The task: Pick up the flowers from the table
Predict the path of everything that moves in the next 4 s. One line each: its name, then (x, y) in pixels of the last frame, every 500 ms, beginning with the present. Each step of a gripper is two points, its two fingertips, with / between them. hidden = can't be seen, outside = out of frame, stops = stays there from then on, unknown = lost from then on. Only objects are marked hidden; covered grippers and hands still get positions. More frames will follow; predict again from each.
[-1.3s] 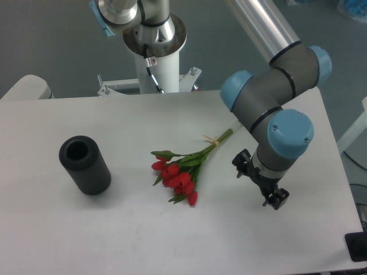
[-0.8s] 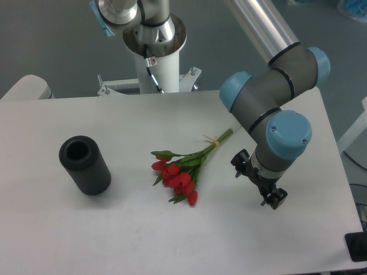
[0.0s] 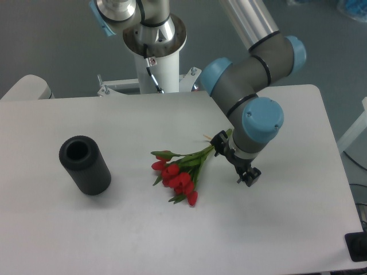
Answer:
bouquet of red tulips: (188, 167) (188, 167) (188, 167) (190, 167) (192, 166) (202, 171) (220, 181) (234, 191) (243, 195)
gripper: (237, 178)/(216, 154) (226, 168)/(207, 146) (215, 164)/(195, 143) (207, 171)/(186, 152) (195, 166)/(193, 164) (205, 168)/(205, 168) (227, 179)/(226, 178) (240, 190)/(239, 189) (250, 193)/(250, 193)

